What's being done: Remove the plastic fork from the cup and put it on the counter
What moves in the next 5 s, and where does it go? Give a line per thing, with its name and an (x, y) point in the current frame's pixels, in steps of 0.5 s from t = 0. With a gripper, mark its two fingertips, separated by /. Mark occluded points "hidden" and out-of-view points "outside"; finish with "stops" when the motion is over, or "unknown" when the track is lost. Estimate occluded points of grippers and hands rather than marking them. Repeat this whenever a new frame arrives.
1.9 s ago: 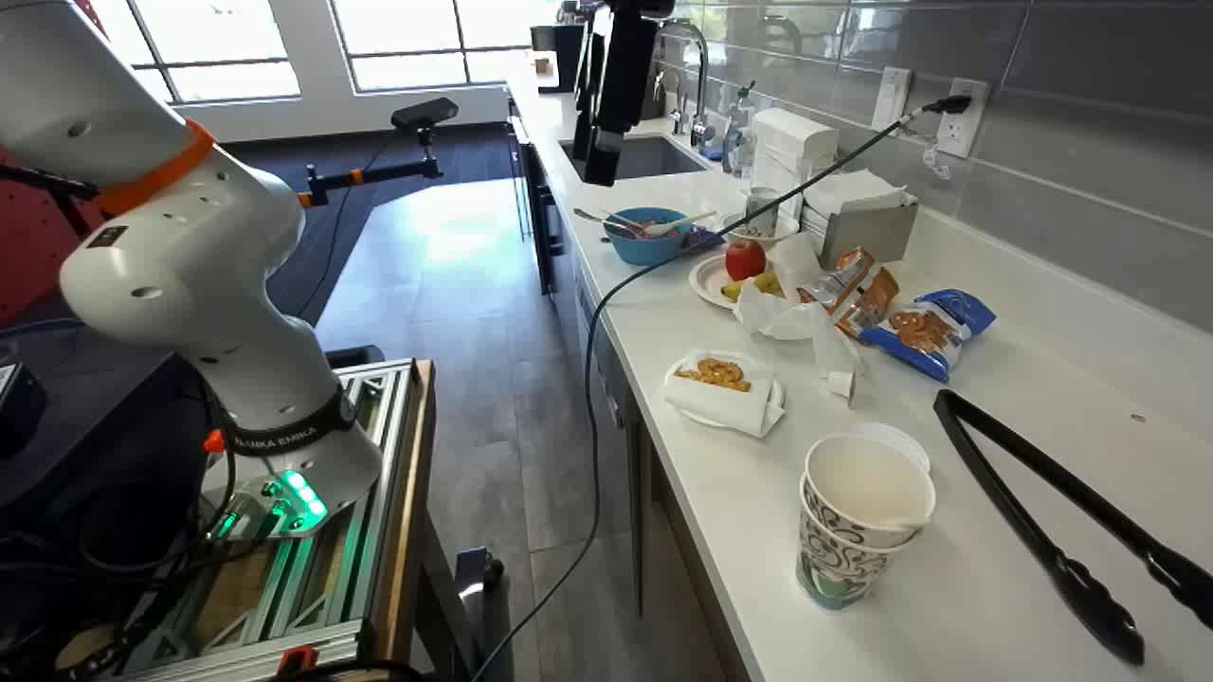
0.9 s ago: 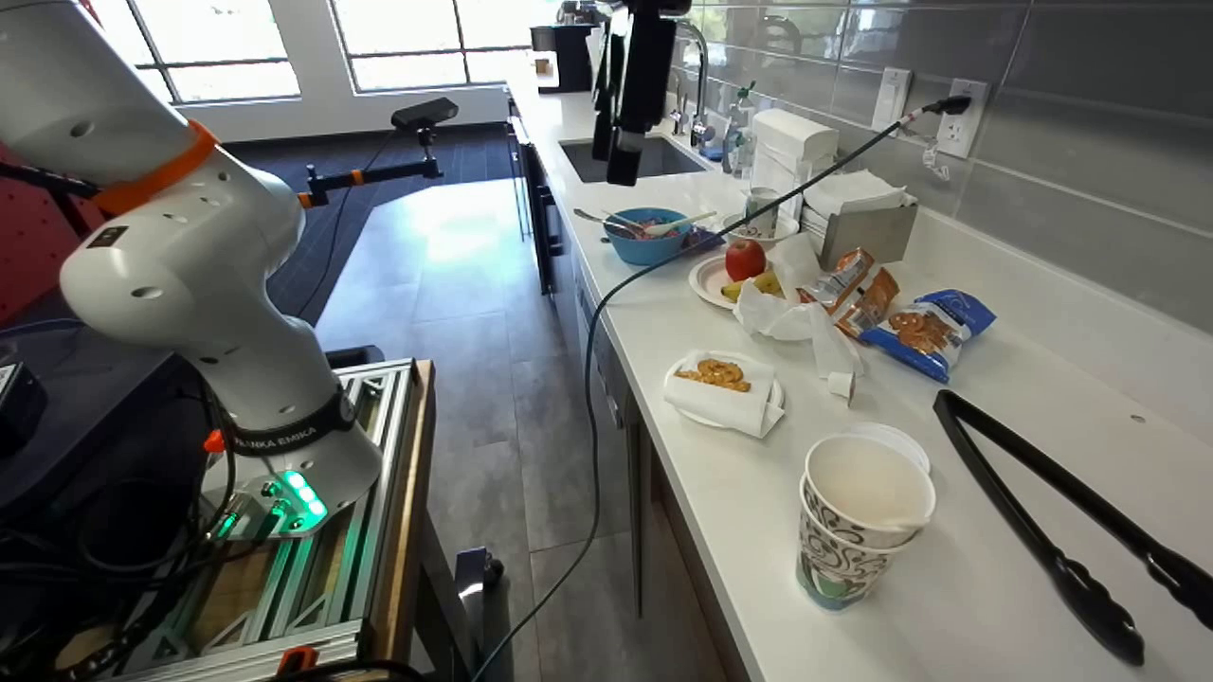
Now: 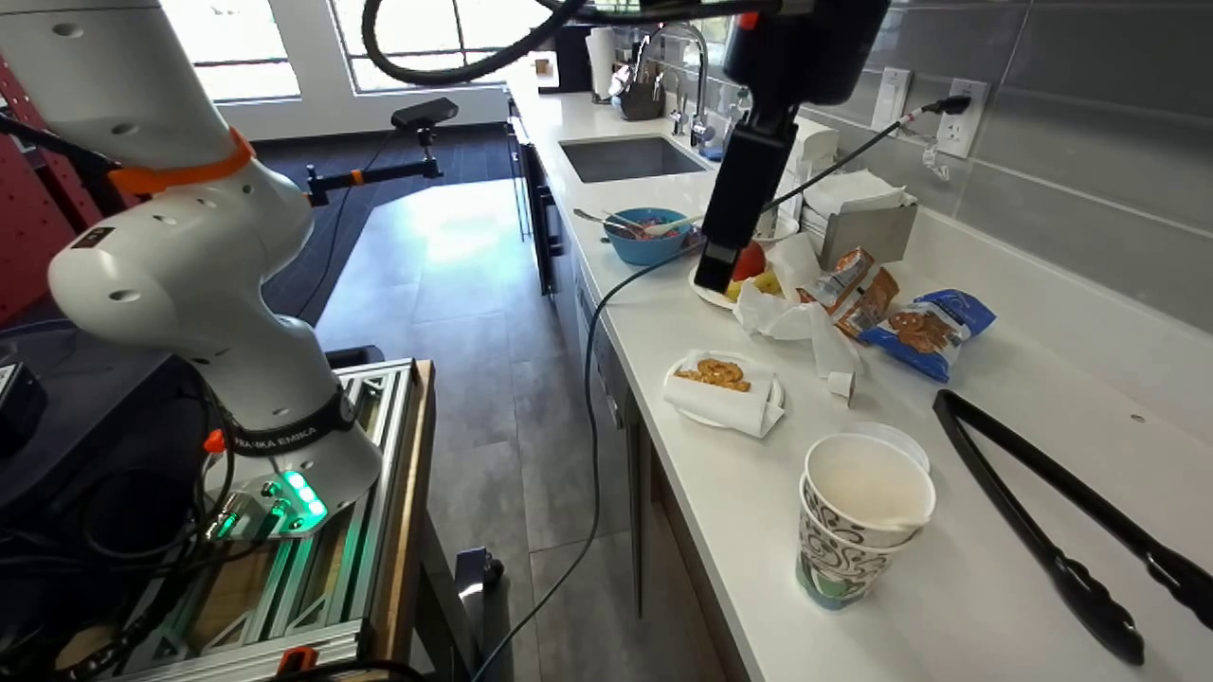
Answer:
stacked patterned paper cups: (859, 519) (859, 519) (859, 519) (859, 519) (859, 519) (859, 519) (859, 519) (856, 519) (845, 517) (834, 515) (825, 513)
gripper: (710, 286)/(732, 236) (690, 349)/(742, 292) (726, 343)/(789, 290) (852, 372)/(930, 313) (895, 438)/(988, 380) (902, 492)/(997, 442) (920, 536)/(1009, 497) (907, 554)/(988, 523) (893, 550)/(951, 531) (905, 545)/(927, 538) (912, 535)/(924, 531)

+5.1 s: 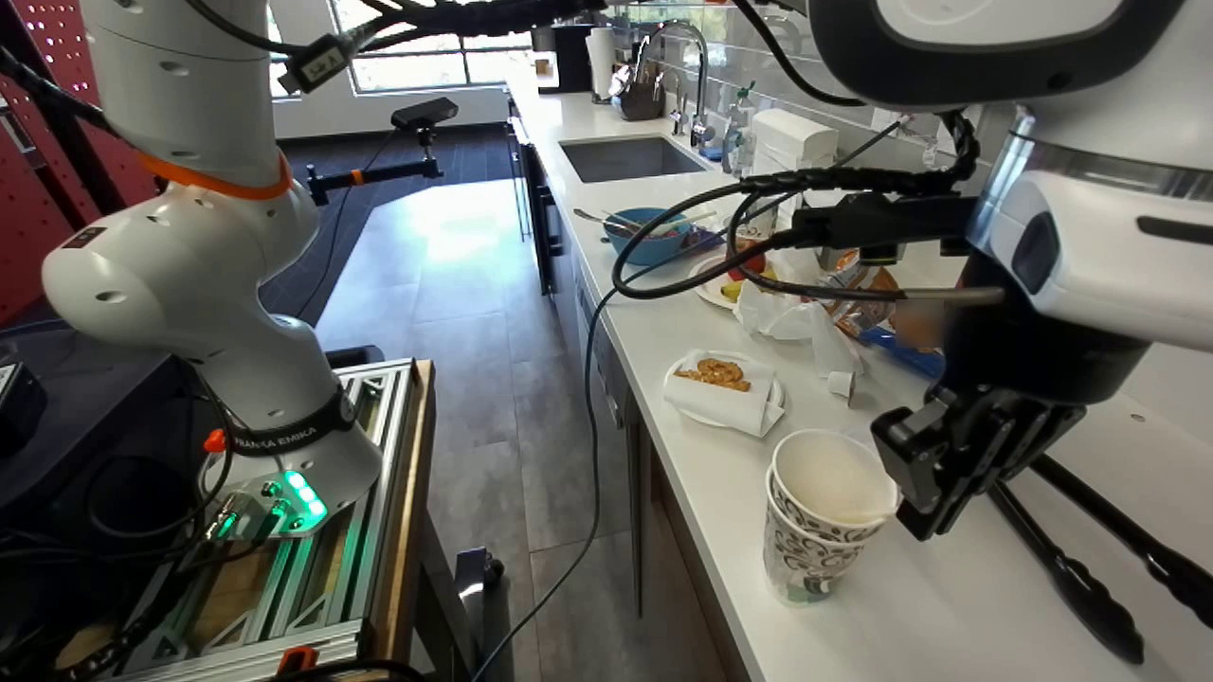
white plastic fork: (859, 521) (867, 495) (872, 474) (867, 424) (862, 374) (836, 325) (779, 302) (734, 307) (715, 305) (696, 299) (684, 303)
gripper: (913, 532)/(925, 528) (925, 505)/(937, 501) (936, 481)/(949, 476) (928, 435)/(943, 431) (943, 384)/(960, 379) (897, 325)/(912, 321) (833, 303)/(843, 300) (760, 320)/(768, 318) (752, 321)/(760, 319) (727, 299)/(733, 297) (711, 309)/(715, 307)

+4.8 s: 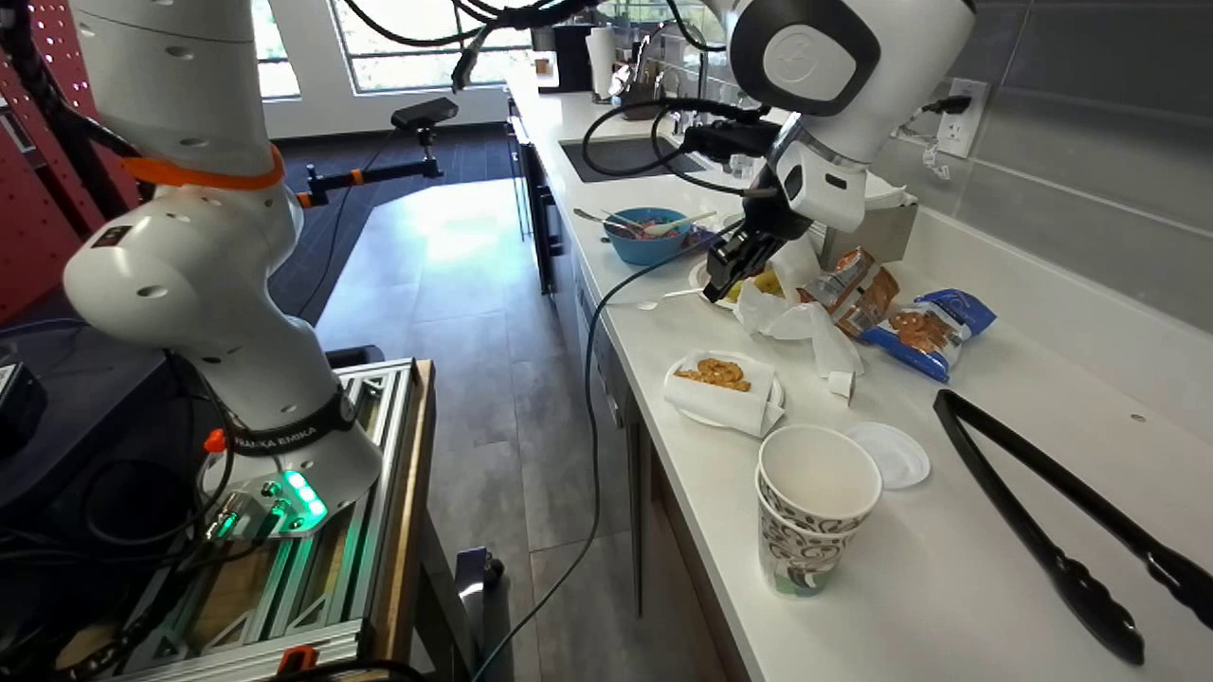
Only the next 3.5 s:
white plastic fork: (677, 296) (695, 315) (712, 326) (728, 333) (737, 349) stops
gripper: (709, 301)/(714, 299) (723, 322)/(726, 319) (747, 330)/(750, 327) (768, 343)/(770, 340) (777, 360)/(780, 354) (772, 354)/(785, 333) (773, 307)/(791, 276) (729, 259)/(731, 235)

